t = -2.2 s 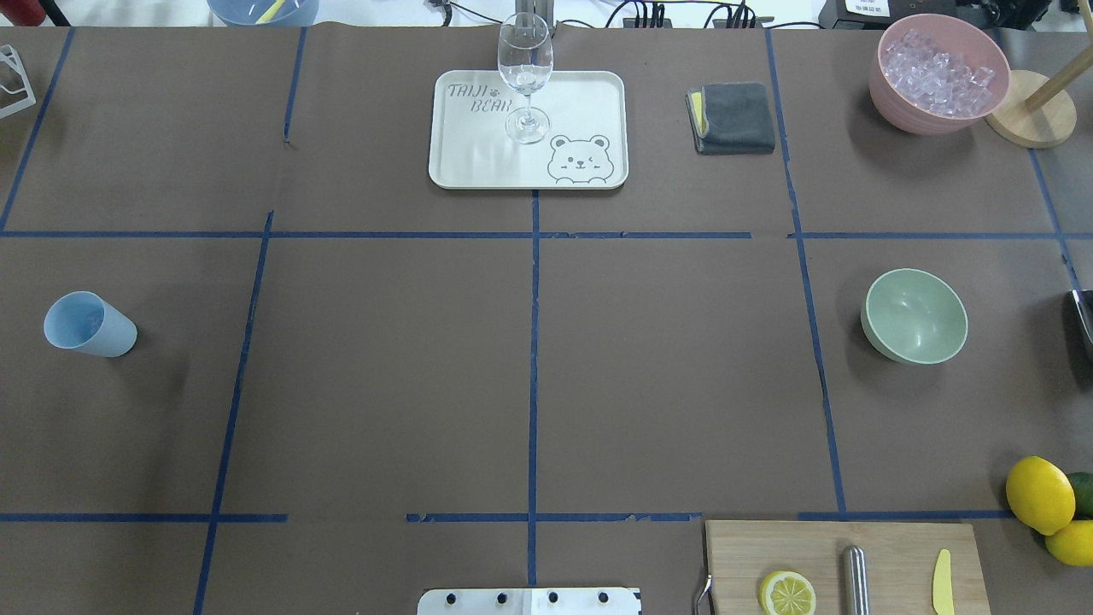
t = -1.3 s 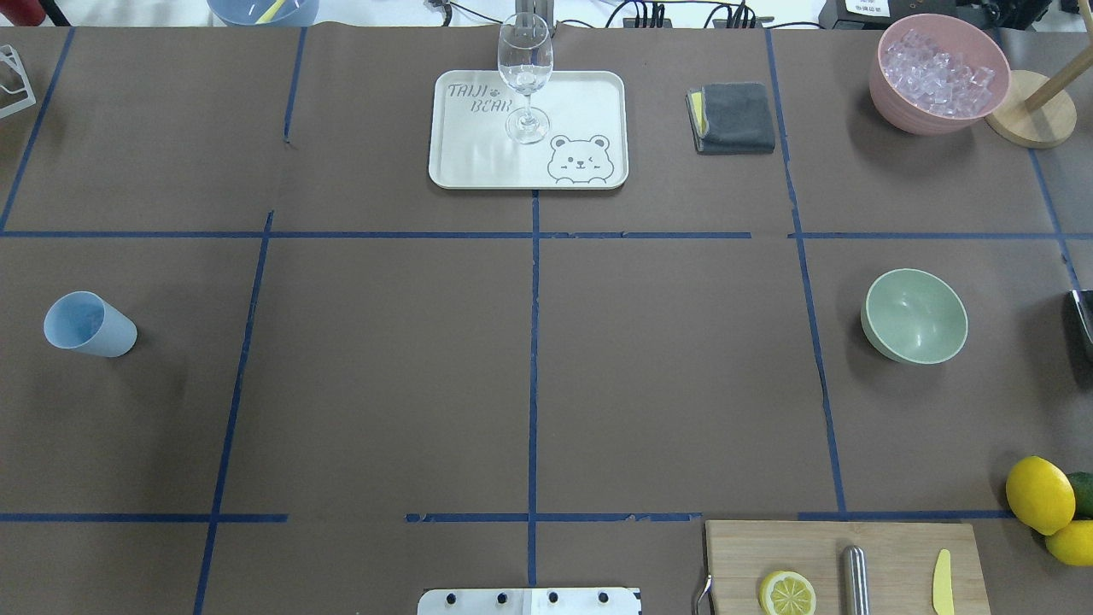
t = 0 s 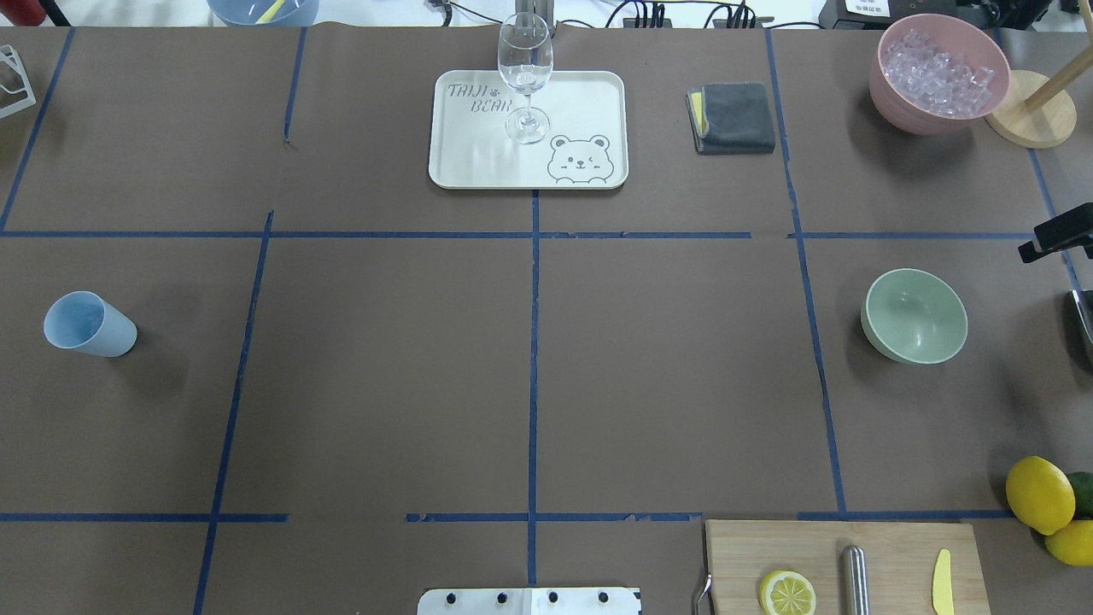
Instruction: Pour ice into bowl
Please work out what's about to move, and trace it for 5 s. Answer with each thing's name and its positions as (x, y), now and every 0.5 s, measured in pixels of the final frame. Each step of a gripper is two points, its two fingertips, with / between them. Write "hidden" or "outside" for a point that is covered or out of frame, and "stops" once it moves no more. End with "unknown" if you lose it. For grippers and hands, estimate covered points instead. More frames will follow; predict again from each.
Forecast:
green bowl: (914, 316) (914, 316) (914, 316) (903, 314) (878, 321) (787, 275) (612, 297) (455, 310) (393, 301) stops
robot's left gripper: outside outside/(2, 268) outside/(4, 276) outside outside/(5, 284) outside/(38, 301) outside/(46, 328) outside/(73, 350) outside/(71, 352) outside/(73, 354) (22, 351)/(94, 350)
robot's right gripper: (1026, 257)/(1085, 252) (966, 286)/(1028, 290) (925, 315)/(984, 321) (914, 331)/(944, 334) (910, 332)/(913, 332) (823, 294)/(826, 295) (632, 310)/(635, 311) (502, 331)/(505, 332) (436, 311)/(439, 312) (426, 316)/(444, 322) (395, 297)/(455, 321)

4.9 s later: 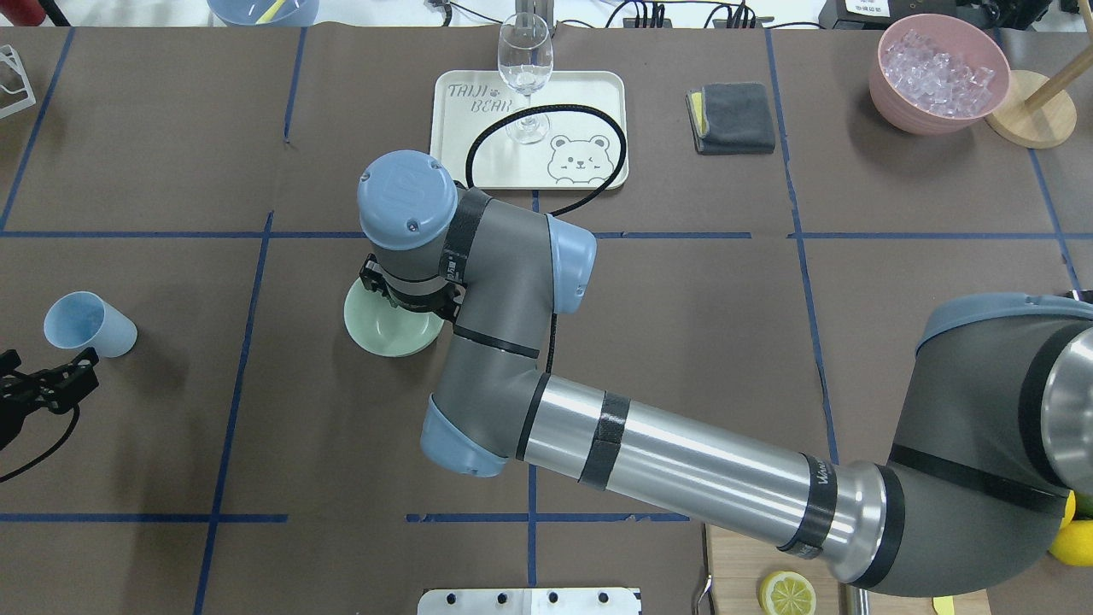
light blue cup: (92, 325) (92, 325) (93, 324) (93, 324) (92, 323) (91, 317) (96, 292) (139, 272) (204, 259) (250, 254) (289, 249)
robot's left gripper: (20, 354)/(92, 353) (27, 337)/(100, 335) (57, 332)/(127, 330) (68, 334)/(136, 331) (65, 336)/(133, 333) (77, 328)/(126, 326) (76, 299)/(127, 301) (116, 275)/(169, 284) (191, 259)/(243, 271) (239, 251)/(290, 269) (263, 244)/(312, 268)
robot's right gripper: (400, 302)/(455, 323) (401, 278)/(466, 304) (422, 258)/(491, 281) (427, 245)/(499, 265) (432, 239)/(503, 259) (442, 238)/(513, 257) (488, 249)/(560, 267) (600, 269)/(673, 279) (685, 280)/(760, 283) (743, 277)/(816, 276) (751, 276)/(823, 276)

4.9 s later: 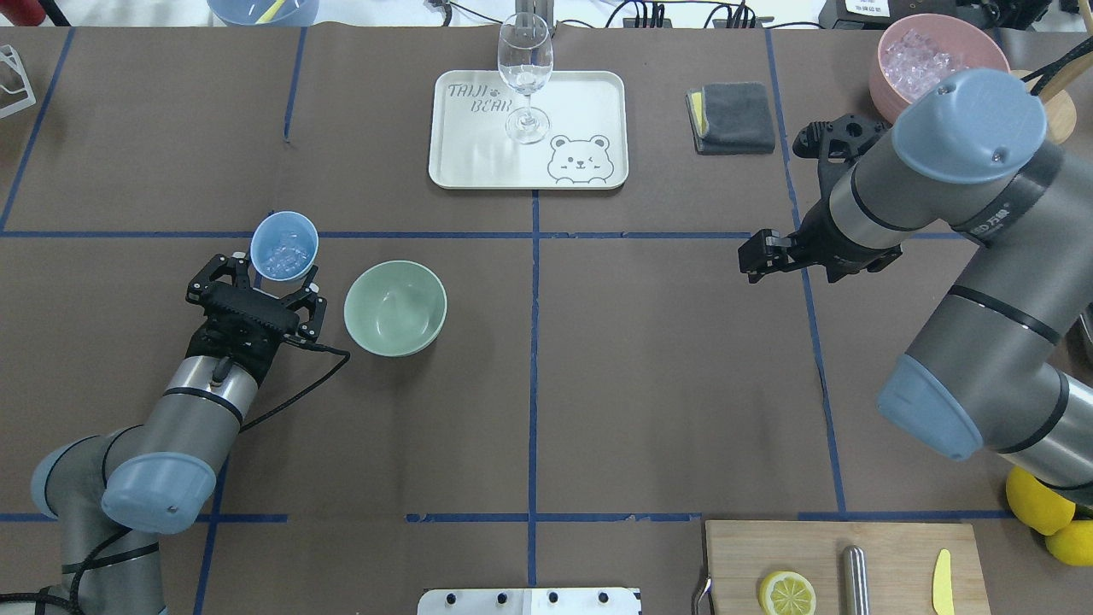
light blue cup: (285, 249) (291, 246) (293, 240) (292, 240) (299, 249) (306, 246) (300, 240) stops
clear ice cubes: (287, 260) (294, 256) (298, 255) (301, 259) (311, 268) (327, 270) (386, 302) (403, 316) stops
robot's left gripper: (260, 246)/(309, 268) (265, 237)/(310, 266) (265, 219)/(301, 251) (267, 219)/(290, 252) (282, 226)/(294, 259) (292, 225)/(293, 256) (291, 219)/(284, 247) (296, 218)/(285, 244) (300, 216)/(290, 243) (293, 212)/(293, 240) (279, 214)/(297, 242)
robot's right gripper: (753, 276)/(825, 276) (749, 276)/(821, 277) (739, 271)/(810, 274) (727, 265)/(798, 269) (724, 265)/(794, 270) stops

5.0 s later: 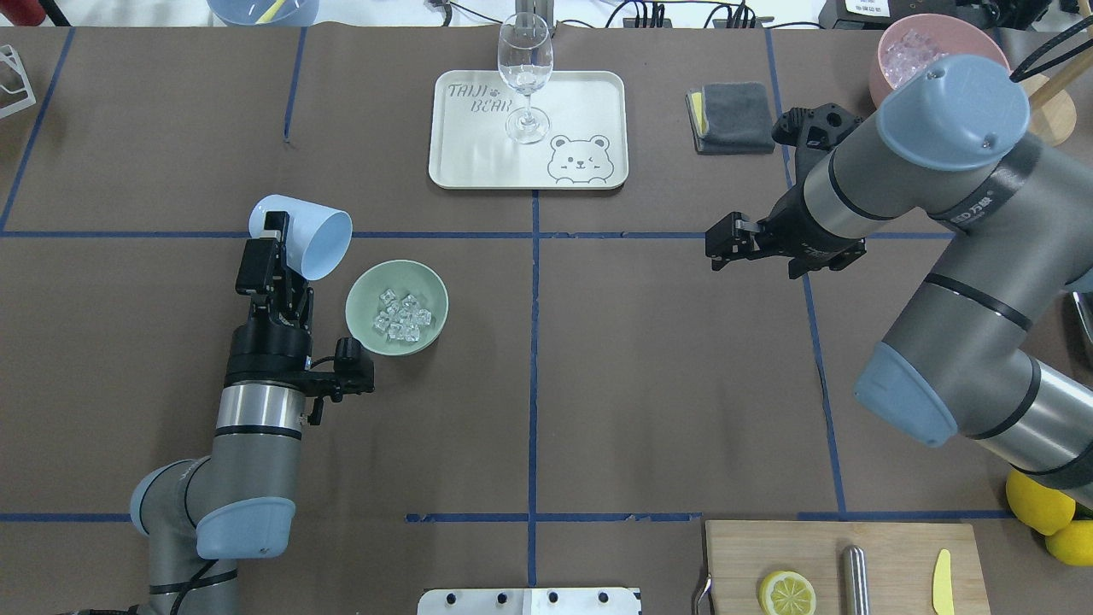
light blue cup: (302, 236) (319, 243) (328, 248) (322, 248) (277, 253) (230, 259) (112, 255) (97, 261) (103, 273) (111, 285) (117, 296)
robot's left gripper: (280, 214)/(298, 242) (295, 223)/(331, 254) (298, 231)/(347, 258) (298, 239)/(353, 257) (288, 246)/(343, 257) (210, 257)/(265, 268) (87, 251)/(146, 266) (73, 259)/(129, 270) (93, 273)/(145, 282) (107, 294)/(155, 305) (106, 297)/(150, 309)
robot's right gripper: (716, 264)/(786, 271) (711, 260)/(781, 268) (709, 259)/(779, 268) (707, 258)/(777, 266) (703, 256)/(773, 264) (694, 262)/(764, 271) (634, 274)/(703, 286) (591, 282)/(659, 295) (560, 284)/(628, 300) (541, 288)/(607, 305) (528, 291)/(595, 308)

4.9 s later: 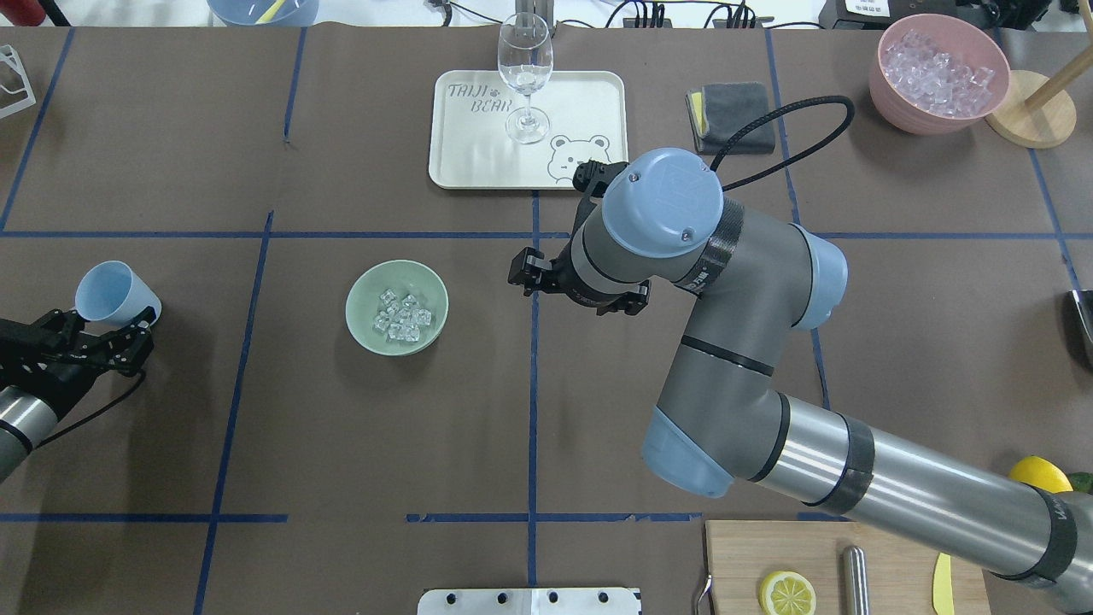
green bowl: (396, 307) (396, 307) (396, 307) (396, 307) (396, 307) (396, 307) (396, 307) (402, 309) (441, 296) (524, 286) (697, 286)
clear ice cubes: (401, 316) (401, 316) (401, 316) (401, 316) (401, 316) (401, 316) (401, 317) (408, 320) (443, 308) (520, 300) (684, 301)
robot's left gripper: (106, 299)/(151, 310) (93, 295)/(152, 310) (85, 292)/(145, 308) (59, 283)/(122, 301) (45, 241)/(110, 260) (4, 202)/(73, 225) outside/(35, 198) outside/(13, 173) outside outside outside
robot's right gripper: (529, 290)/(596, 307) (526, 293)/(593, 310) (525, 296)/(592, 313) (523, 304)/(589, 320) (467, 310)/(533, 326) (416, 298)/(479, 314) (418, 311)/(464, 322) (434, 324)/(437, 325) (428, 308)/(432, 309) (575, 298)/(578, 298) (740, 292)/(743, 293)

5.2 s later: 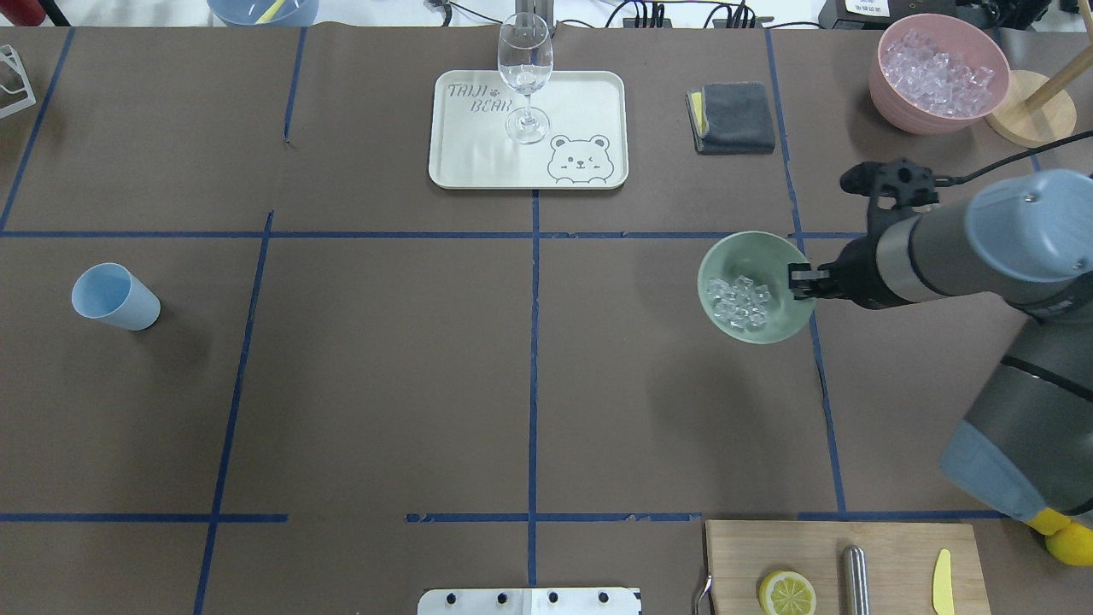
green bowl: (757, 287) (882, 310) (942, 325) (958, 328) stops
clear ice cubes: (741, 302) (860, 324) (923, 337) (941, 340) stops
robot's right gripper: (792, 292)/(796, 292) (916, 314)/(919, 314) (986, 328)/(990, 328) (1004, 323)/(1039, 327) (1067, 297)/outside outside outside outside outside outside outside

